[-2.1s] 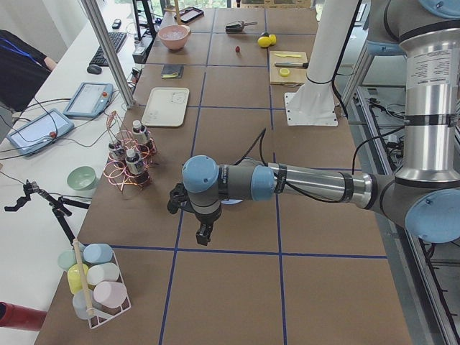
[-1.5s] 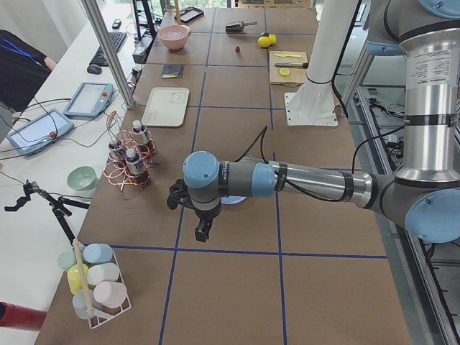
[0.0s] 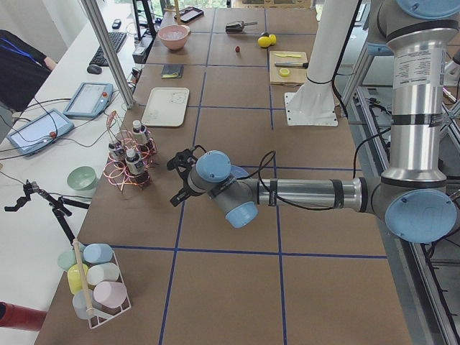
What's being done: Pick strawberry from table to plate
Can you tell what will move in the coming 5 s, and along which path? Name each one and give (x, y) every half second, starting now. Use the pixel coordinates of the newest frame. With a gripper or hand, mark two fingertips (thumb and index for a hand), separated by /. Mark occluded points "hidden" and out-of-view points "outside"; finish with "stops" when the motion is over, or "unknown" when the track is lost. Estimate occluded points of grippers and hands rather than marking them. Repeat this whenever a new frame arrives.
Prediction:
blue plate: (229, 185) (229, 185) (229, 185) (229, 185) (230, 175) (230, 150) (226, 115) (231, 104) stops
robot's left gripper: (177, 201)/(196, 186) (199, 205)/(209, 188) (216, 211)/(220, 200) (222, 209)/(226, 198) (224, 200)/(225, 200) (224, 165)/(224, 164) (222, 127)/(222, 127) (232, 115)/(232, 115) (233, 117)/(233, 116) (232, 118)/(232, 115) (224, 122)/(227, 110)

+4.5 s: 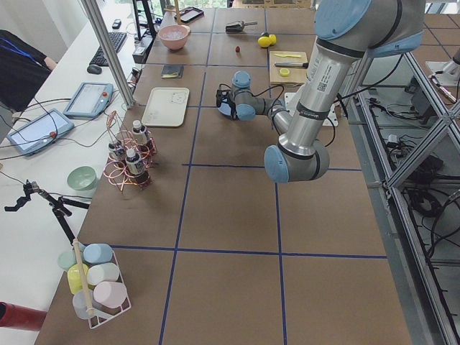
robot's left gripper: (232, 118)/(232, 115) (224, 122)/(227, 110) (191, 138)/(202, 126) (167, 198)/(182, 181) (187, 252)/(200, 228) stops
robot's right gripper: (232, 6)/(232, 0) (231, 5)/outside (229, 6)/(226, 1) (228, 9)/(226, 4) (229, 17)/(227, 13) (234, 37)/(232, 31) (238, 47)/(236, 40) (239, 50)/(236, 44) (240, 52)/(237, 45) (240, 52)/(237, 46) (238, 51)/(237, 49)

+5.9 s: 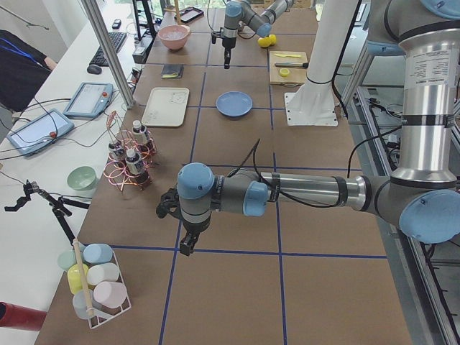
red strawberry: (227, 67) (229, 80) (232, 93) (234, 103) stops
hand on the left: outside outside outside (60, 57)/(66, 60) (64, 56)/(70, 60) (62, 56)/(68, 60) (55, 56)/(60, 60) (48, 56)/(52, 60) (47, 57)/(51, 61) stops
robot's left gripper: (190, 250)/(203, 226) (190, 248)/(203, 225) (190, 248)/(203, 225) (190, 248)/(203, 225) (190, 248)/(203, 224) (190, 248)/(203, 225) (192, 251)/(205, 228) (198, 257)/(210, 232) (204, 253)/(213, 228) (202, 250)/(212, 225) (202, 249)/(212, 224)
robot's right gripper: (227, 70)/(227, 67) (228, 92)/(229, 89) (232, 105)/(233, 101) (233, 107)/(234, 103) (233, 107)/(234, 103) (229, 106)/(231, 95) (206, 72)/(207, 63) (199, 32)/(198, 24) (216, 10)/(213, 3) (232, 3)/outside (231, 1)/outside

